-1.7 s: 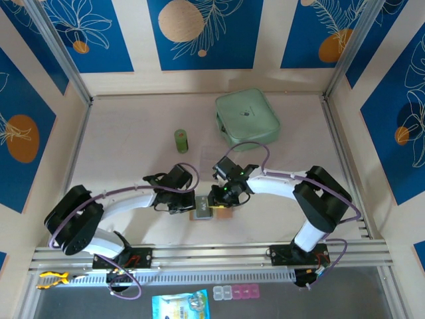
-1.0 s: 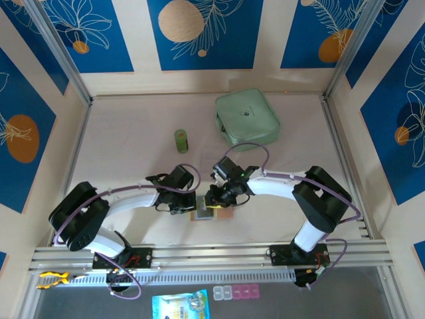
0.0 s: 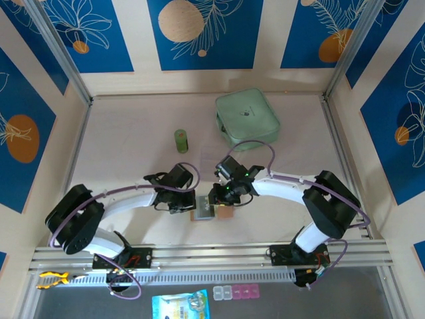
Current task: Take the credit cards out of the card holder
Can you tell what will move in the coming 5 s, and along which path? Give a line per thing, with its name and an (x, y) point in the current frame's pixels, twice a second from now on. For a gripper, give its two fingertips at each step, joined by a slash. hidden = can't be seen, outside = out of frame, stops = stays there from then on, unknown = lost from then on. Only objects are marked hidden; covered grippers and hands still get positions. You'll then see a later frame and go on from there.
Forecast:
black credit card: (207, 206) (207, 206) (208, 206) (210, 206) (210, 206) (210, 206) (210, 206) (212, 205) (215, 203) (218, 202) (220, 199)
robot's right gripper: (215, 196)/(220, 197) (212, 198)/(217, 199) (213, 200)/(217, 201) (213, 195)/(219, 196) (218, 196)/(223, 197) (219, 199)/(224, 200) (218, 199)/(221, 200) (216, 199)/(218, 200) (220, 198)/(221, 198) (226, 198)/(227, 198) (229, 195)/(229, 195)

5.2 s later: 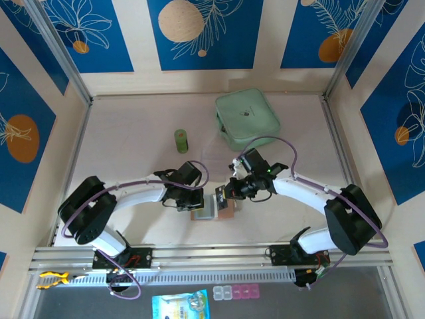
black credit card: (221, 197) (219, 181) (214, 163) (215, 165) (215, 168) (216, 174) (217, 177) stops
robot's left gripper: (202, 205)/(202, 205) (196, 199)/(196, 199) (182, 199)/(182, 199) (177, 201)/(177, 201) stops
robot's right gripper: (229, 191)/(230, 191) (229, 175)/(229, 175) (223, 157)/(223, 157) (223, 159)/(223, 158) (223, 162)/(223, 162) (224, 169)/(224, 168) (225, 170)/(225, 167) (223, 168)/(223, 164) (223, 171)/(223, 168) (222, 168)/(222, 167) (222, 172)/(222, 169)

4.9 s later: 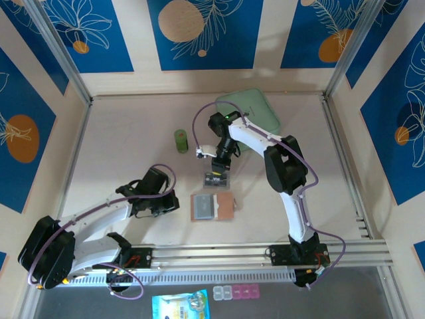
robot's left gripper: (176, 203)/(177, 203) (176, 202)/(177, 202) (182, 203)/(183, 203) (187, 200)/(187, 199) (188, 201)/(189, 201) (192, 205)/(193, 205) stops
robot's right gripper: (222, 171)/(222, 170) (221, 165)/(222, 161) (219, 175)/(220, 175) (215, 181)/(225, 181) (218, 176)/(227, 176) (219, 173)/(225, 173) (216, 188)/(222, 189) (206, 196)/(212, 197) (206, 199)/(212, 201) (210, 199)/(216, 200) (212, 200)/(217, 201)

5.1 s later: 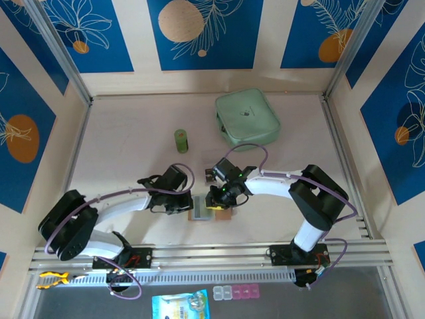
robot's left gripper: (191, 205)/(192, 205) (198, 202)/(201, 201) (202, 202)/(205, 201) (212, 204)/(218, 202) (219, 203)/(228, 201) (211, 198)/(219, 196) (193, 203)/(197, 201) (191, 206)/(194, 205) stops
robot's right gripper: (212, 200)/(217, 201) (212, 200)/(217, 201) (214, 196)/(218, 197) (228, 188)/(233, 190) (236, 187)/(242, 189) (231, 190)/(237, 191) (214, 193)/(220, 194) (212, 195)/(216, 196) (209, 196)/(213, 197) (208, 198)/(213, 199) (210, 199)/(215, 199)

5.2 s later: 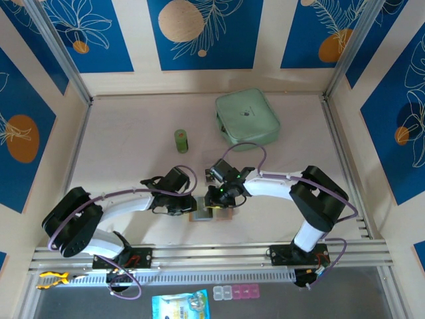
robot's left gripper: (191, 207)/(195, 206) (192, 206)/(195, 206) (199, 202)/(199, 202) (198, 205)/(198, 205) stops

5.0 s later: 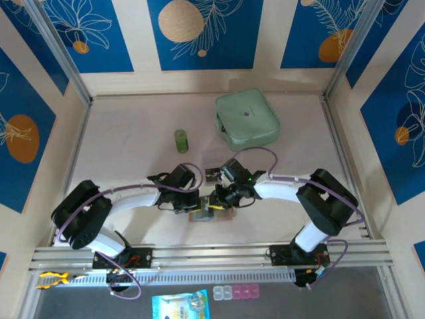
black credit card: (208, 206) (213, 204) (218, 202) (220, 190) (218, 172) (219, 168) (220, 169) (218, 173) stops
robot's left gripper: (200, 206)/(200, 206) (200, 206)/(200, 206) (200, 206)/(200, 206) (200, 204)/(200, 204) (198, 202)/(198, 202) (192, 202)/(192, 202) (190, 203)/(190, 203) (190, 204)/(190, 204) stops
robot's right gripper: (213, 199)/(216, 200) (217, 198)/(218, 198) (224, 195)/(224, 195) (228, 182)/(228, 182) (228, 163)/(228, 163) (229, 159)/(229, 159) (229, 163)/(229, 162) (227, 164)/(228, 159) (224, 159)/(228, 156) (221, 179)/(225, 180) (217, 186)/(222, 188)

